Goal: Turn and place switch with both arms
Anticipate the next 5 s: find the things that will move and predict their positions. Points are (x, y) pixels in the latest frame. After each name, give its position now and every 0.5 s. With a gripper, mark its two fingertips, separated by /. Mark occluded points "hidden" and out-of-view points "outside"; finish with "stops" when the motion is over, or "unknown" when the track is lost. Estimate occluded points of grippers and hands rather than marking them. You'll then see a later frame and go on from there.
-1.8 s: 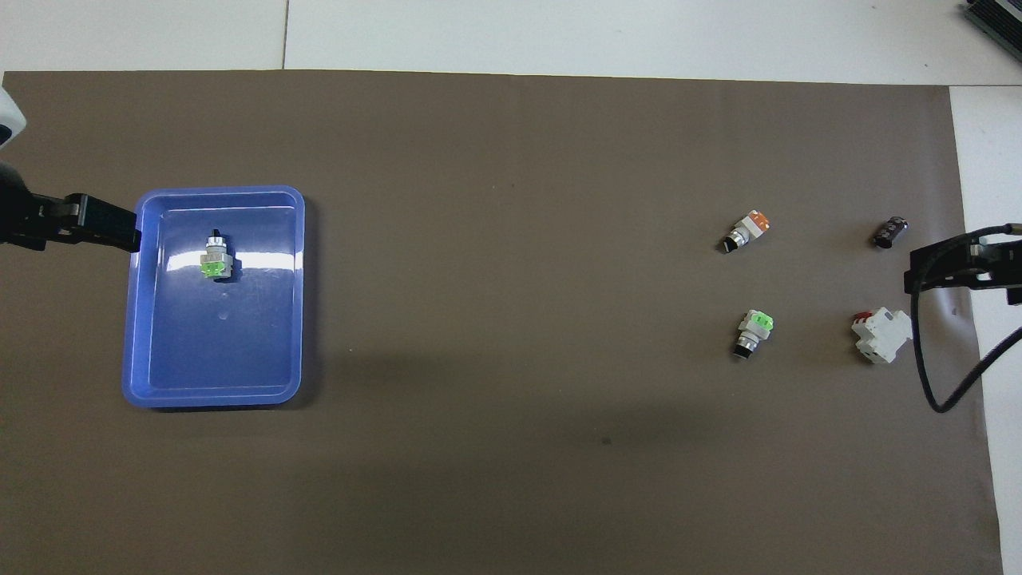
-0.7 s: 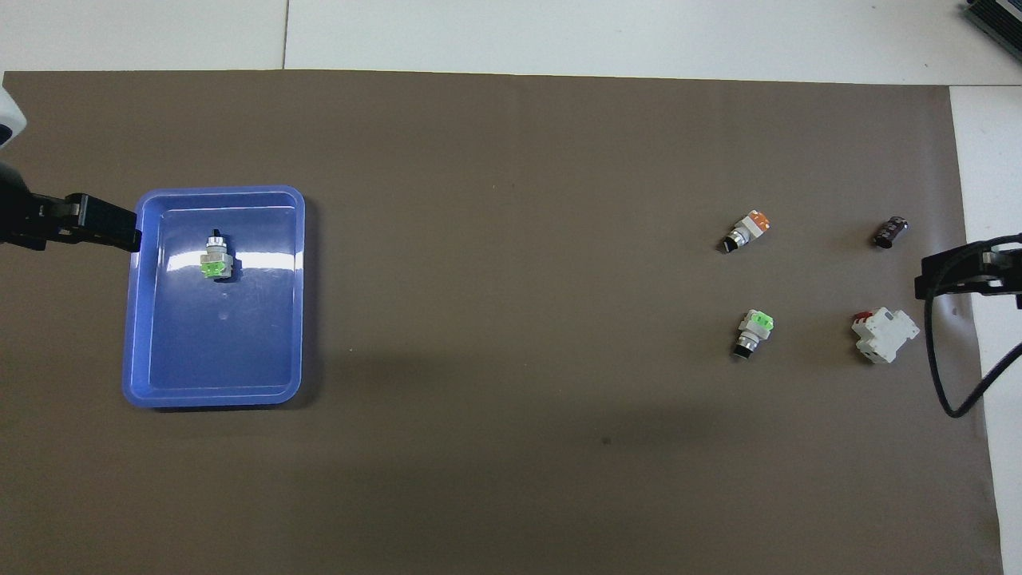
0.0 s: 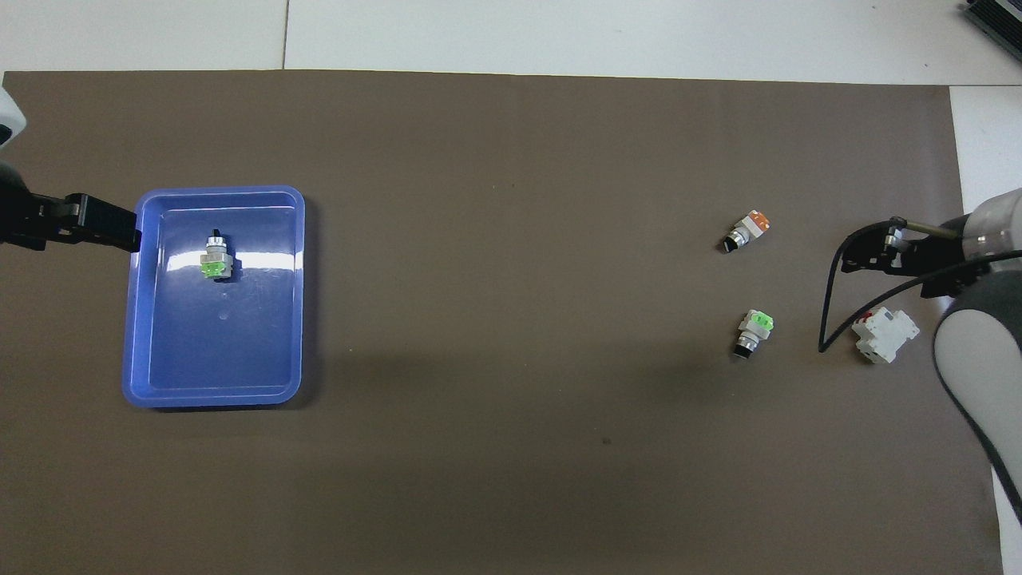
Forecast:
green and white rotary switch: (754, 332) (754, 332) (754, 332) (754, 334) (753, 328) (751, 309) (702, 292) (560, 271) (456, 285) (417, 285) (406, 275)
robot's right gripper: (923, 287)/(847, 264) (798, 316)/(746, 282) (774, 345)/(727, 313) (772, 350)/(730, 321) (772, 336)/(752, 322) (745, 317)/(729, 295) (708, 313)/(696, 278) (544, 283)/(543, 244) (437, 311)/(436, 272) (399, 304)/(399, 267) (400, 295)/(401, 258)

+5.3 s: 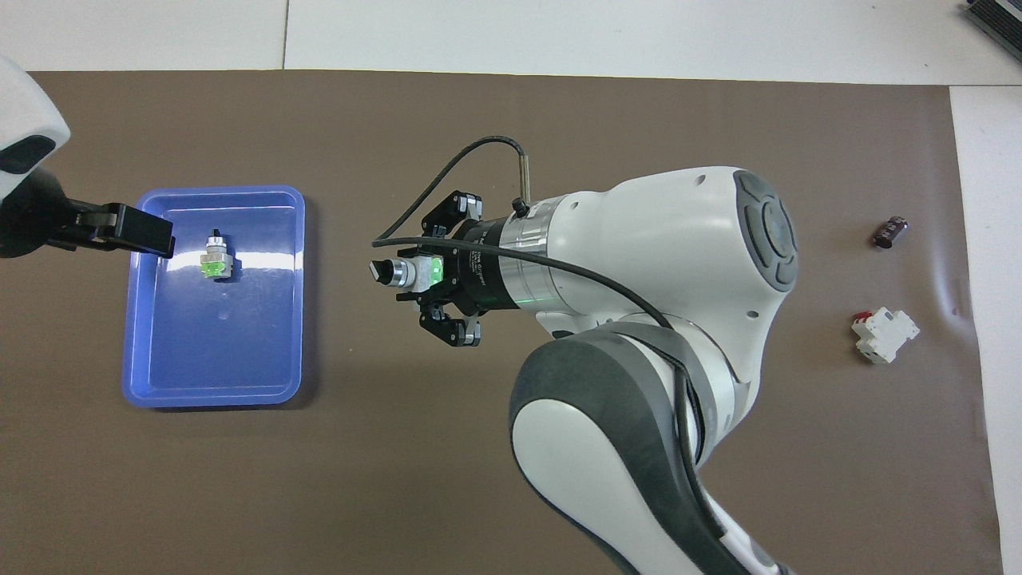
green and white rotary switch: (409, 272) (412, 270) (413, 269) (415, 266) (420, 260) (422, 259) (423, 258) (424, 257) (425, 258) (423, 266) (424, 278)
robot's left gripper: (173, 247)/(83, 241) (299, 236)/(230, 258) (334, 218)/(302, 252) (347, 204)/(324, 239) (379, 220)/(358, 247) (393, 240)/(380, 256) (396, 250)/(391, 255) (397, 250)/(392, 256) (399, 253)/(393, 255) (399, 262)/(394, 260) (399, 276)/(394, 270)

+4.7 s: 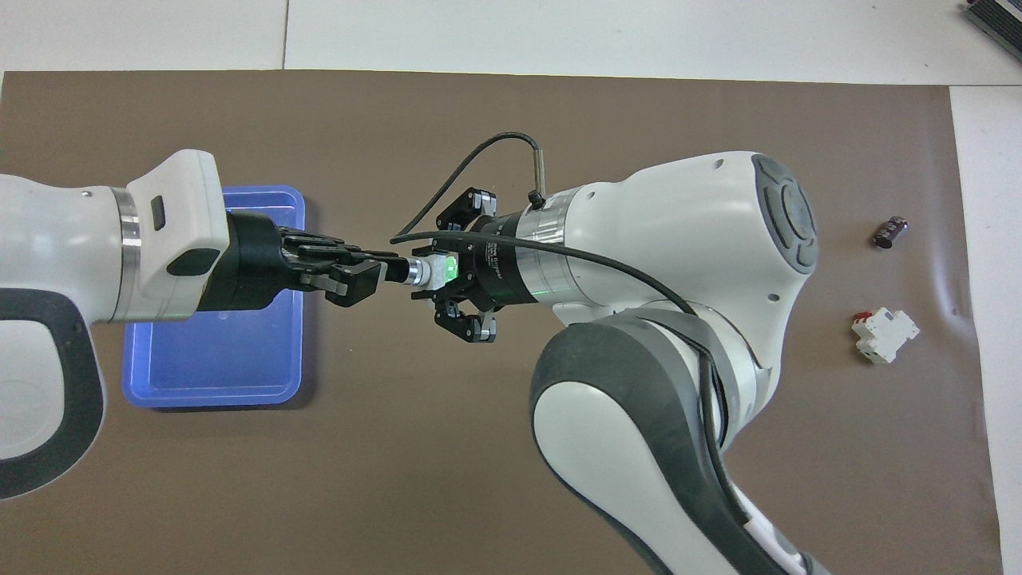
green and white rotary switch: (422, 270) (425, 282) (428, 286) (431, 300) (348, 300) (226, 300) (186, 311) (173, 323) (162, 328) stops
robot's left gripper: (399, 266)/(394, 263) (400, 281)/(396, 276) (403, 285)/(399, 279) (414, 300)/(410, 294) (336, 302)/(331, 297) (186, 294)/(180, 290) (176, 300)/(170, 297) (144, 319)/(138, 316) (141, 288)/(97, 271) (236, 249)/(187, 236) (218, 251)/(155, 238)
robot's right gripper: (416, 292)/(417, 256) (418, 304)/(418, 268) (421, 308)/(421, 271) (425, 320)/(425, 243) (459, 314)/(434, 227) (614, 271)/(554, 216) (785, 217)/(709, 197) (937, 242)/(853, 232) outside/(933, 265) (1014, 268)/(918, 263) (997, 273)/(903, 269)

